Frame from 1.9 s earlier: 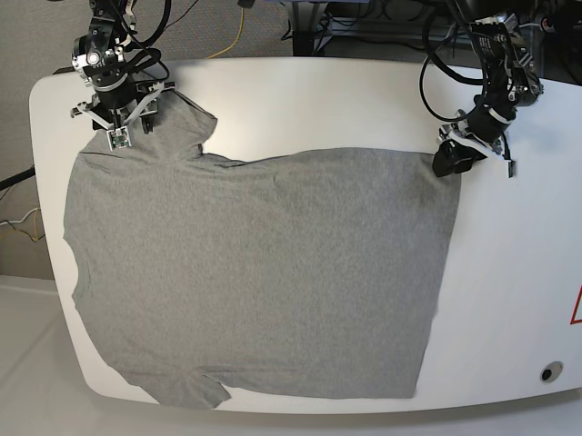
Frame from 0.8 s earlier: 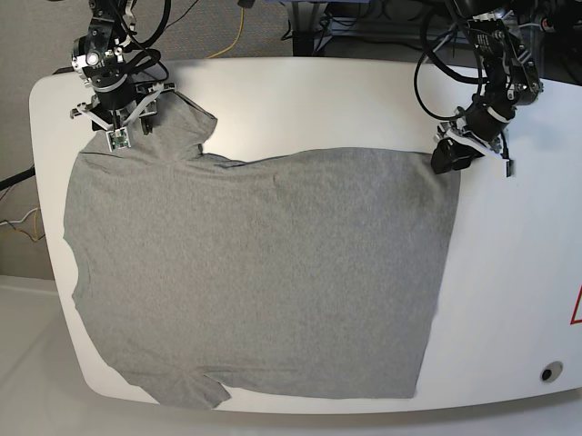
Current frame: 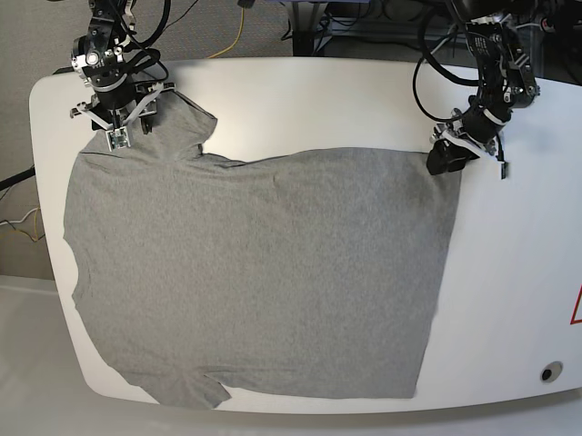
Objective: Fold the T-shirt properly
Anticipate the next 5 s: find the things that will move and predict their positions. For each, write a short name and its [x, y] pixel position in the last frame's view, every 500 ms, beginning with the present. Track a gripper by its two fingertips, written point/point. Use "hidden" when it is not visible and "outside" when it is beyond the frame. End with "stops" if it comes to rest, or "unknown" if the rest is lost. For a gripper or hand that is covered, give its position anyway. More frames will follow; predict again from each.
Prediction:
robot's left gripper: [452, 171]/[437, 173] [443, 170]/[433, 171] [445, 167]/[435, 168] [461, 183]/[449, 183] [465, 180]/[453, 181] [503, 178]/[493, 181] [507, 167]/[485, 174] [488, 179]/[470, 182] [479, 168]/[462, 173] [468, 174]/[451, 179] [454, 177]/[437, 182]
robot's right gripper: [147, 133]/[125, 137] [163, 123]/[143, 126] [164, 124]/[144, 127] [162, 125]/[142, 129] [148, 137]/[127, 141] [138, 136]/[117, 140] stops

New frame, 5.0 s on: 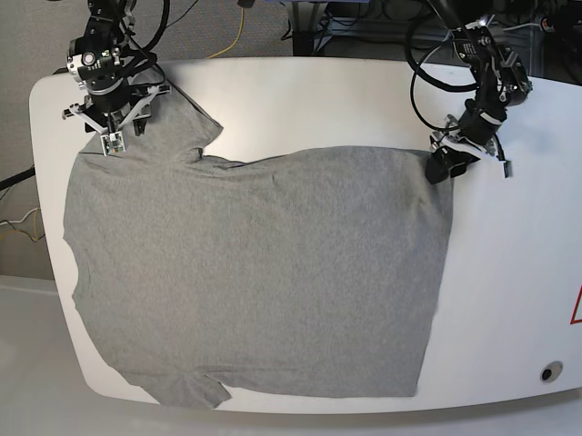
robot's left gripper: [454, 177]/[437, 182] [447, 179]/[431, 184] [442, 179]/[437, 181] [447, 184]/[446, 184] [449, 184]/[448, 185] [470, 178]/[461, 182] [491, 173]/[473, 186] [479, 157]/[469, 170] [479, 156]/[470, 170] [480, 166]/[472, 182] [484, 167]/[478, 187]
robot's right gripper: [139, 134]/[118, 138] [140, 134]/[119, 138] [140, 130]/[119, 133] [140, 129]/[119, 133] [137, 130]/[116, 134] [132, 132]/[111, 135] stops

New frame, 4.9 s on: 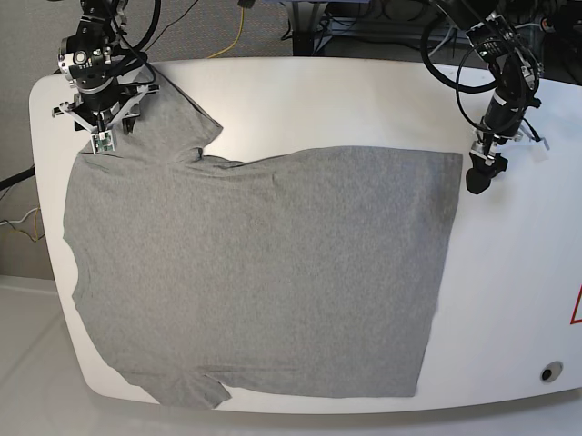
robot's left gripper: [482, 168]/[476, 187] [487, 161]/[481, 184] [492, 160]/[482, 183] [479, 165]/[465, 187] [468, 168]/[452, 189] [464, 169]/[448, 190] [446, 177]/[428, 196] [446, 174]/[428, 193] [447, 176]/[428, 195] [444, 189]/[426, 208] [441, 191]/[429, 204]

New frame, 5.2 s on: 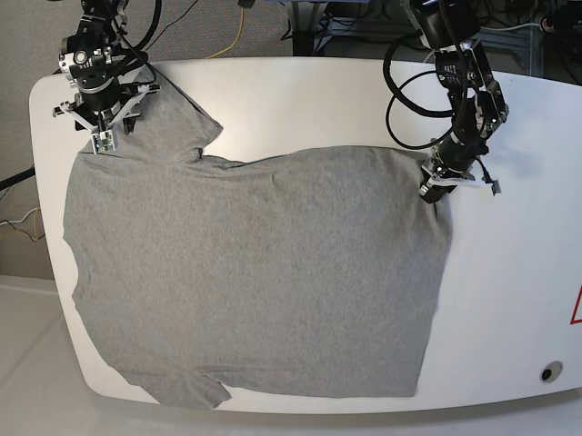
robot's right gripper: [128, 133]/[107, 136] [128, 133]/[107, 136] [128, 133]/[107, 137] [87, 135]/[66, 132] [92, 125]/[62, 116] [102, 124]/[76, 113] [106, 130]/[83, 118] [117, 135]/[93, 125] [128, 142]/[104, 131] [137, 146]/[113, 136] [137, 145]/[114, 135]

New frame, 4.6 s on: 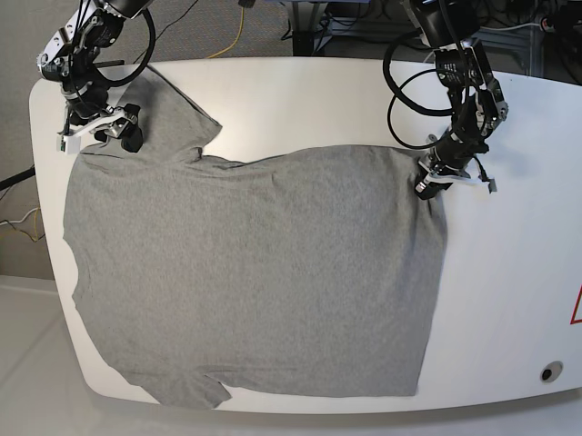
grey T-shirt: [254, 260] [254, 260] [254, 260] [253, 259] [252, 259] [252, 257] [251, 253] [251, 249] [250, 242] [250, 236] [252, 229]
robot's left gripper: [429, 186]/[428, 187] [429, 186]/[428, 187] [429, 186]/[428, 187] [429, 186]/[428, 187] [426, 185]/[425, 186] [425, 184]/[424, 185] [425, 179]/[424, 180] [427, 167]/[426, 168] [430, 161]/[429, 162] [433, 154]/[432, 154] [437, 146]/[436, 147]
robot's right gripper: [137, 146]/[114, 136] [137, 145]/[114, 135] [140, 141]/[133, 139] [148, 142]/[146, 142] [138, 140]/[137, 140] [133, 136]/[132, 136] [132, 131]/[132, 131] [133, 123]/[132, 123] [131, 111]/[130, 111] [131, 105]/[130, 105] [133, 95]/[132, 95]

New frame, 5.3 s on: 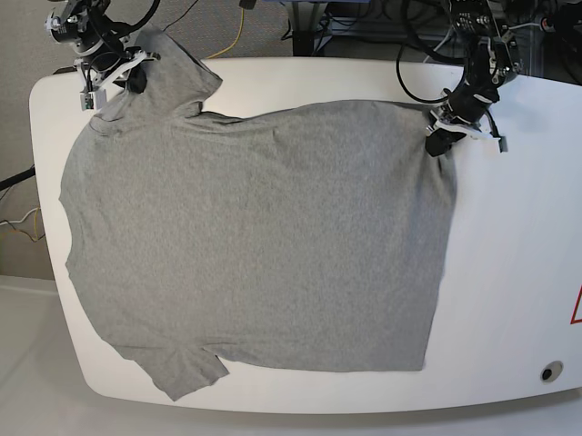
grey T-shirt: [254, 224] [265, 214] [268, 211] [270, 207] [273, 204] [275, 202] [276, 202] [277, 205] [278, 212] [279, 222] [282, 235]
robot's left gripper: [442, 142]/[441, 143] [456, 130]/[455, 131] [460, 125]/[459, 125] [467, 121]/[466, 122] [469, 121]/[468, 121] [470, 116]/[469, 117] [467, 117]/[466, 118] [470, 122]/[469, 123] [479, 145]/[479, 146] [480, 155]/[479, 156] [494, 171]/[493, 172]
robot's right gripper: [140, 89]/[139, 89] [140, 85]/[139, 85] [144, 80]/[143, 80] [144, 73]/[143, 73] [140, 79]/[139, 79] [147, 95]/[146, 95] [162, 109]/[161, 110] [159, 123]/[158, 124] [151, 139]/[150, 139] [145, 153]/[144, 153] [143, 177]/[142, 177]

